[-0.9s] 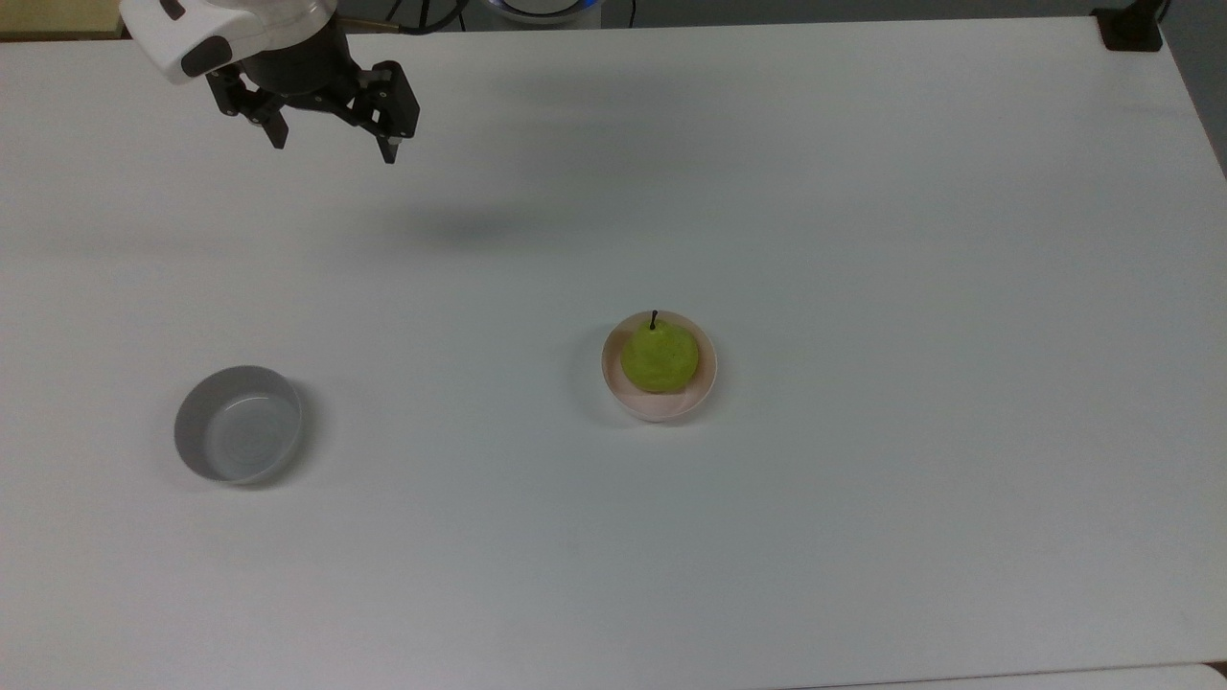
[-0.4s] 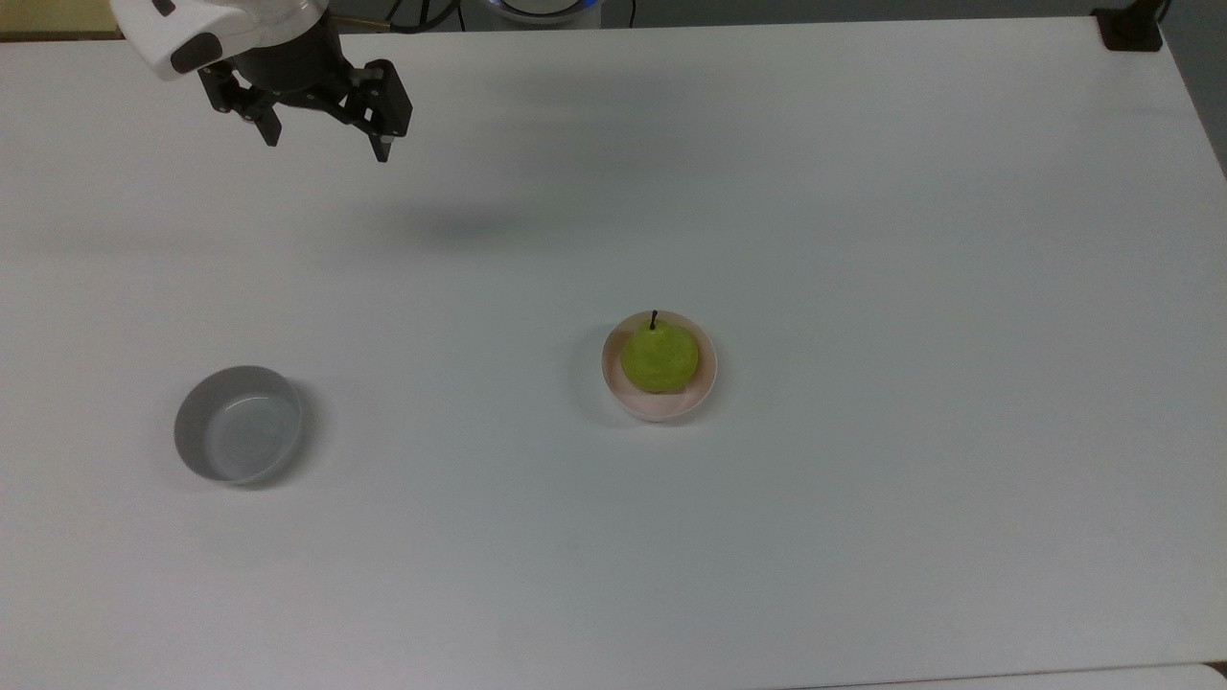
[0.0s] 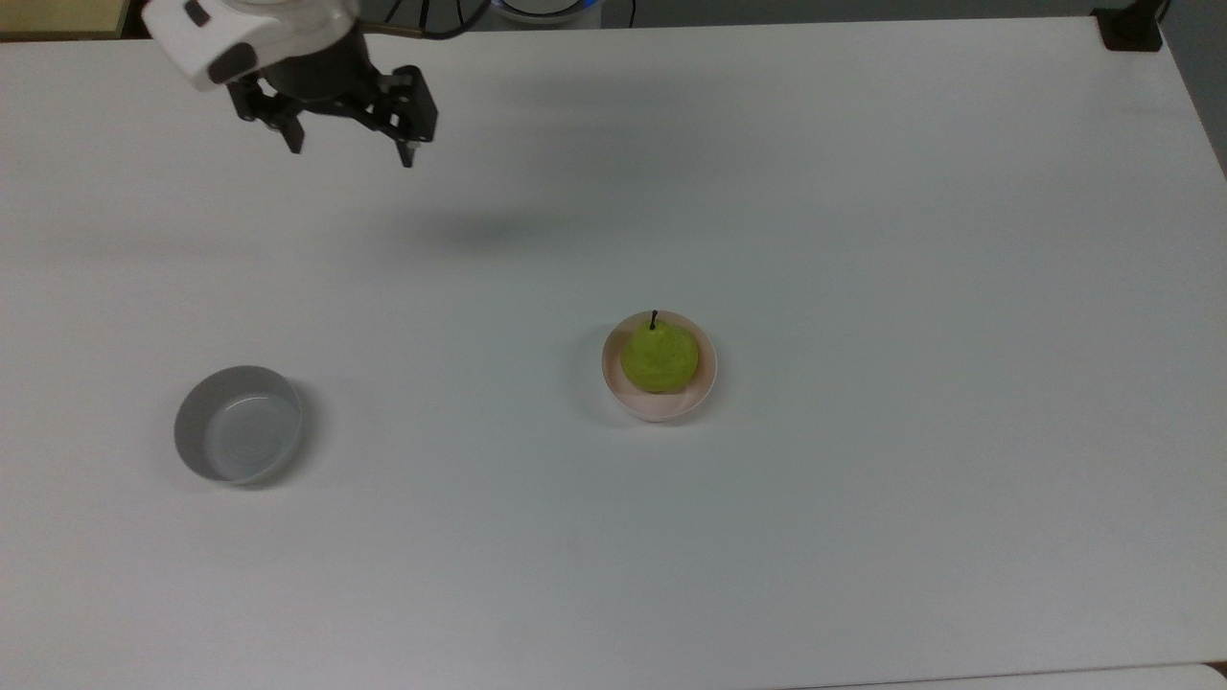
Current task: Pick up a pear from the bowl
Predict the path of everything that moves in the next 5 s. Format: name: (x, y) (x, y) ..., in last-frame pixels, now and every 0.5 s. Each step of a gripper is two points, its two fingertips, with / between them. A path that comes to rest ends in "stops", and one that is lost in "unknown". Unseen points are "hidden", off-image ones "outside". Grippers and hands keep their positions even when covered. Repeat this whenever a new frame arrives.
green pear: (660, 357) (660, 357) (660, 357) (660, 357) (661, 358) (660, 364) (624, 345) (490, 315) (411, 315) (414, 341) (420, 347)
gripper: (304, 148)/(404, 160) (465, 212)/(564, 207) (580, 278)/(672, 269) (612, 343)/(695, 335) (626, 354)/(700, 346) (633, 356)/(698, 352) (613, 342)/(684, 341) (450, 298)/(524, 303) (356, 293)/(427, 300) (379, 332)/(445, 338) (370, 329)/(457, 337)

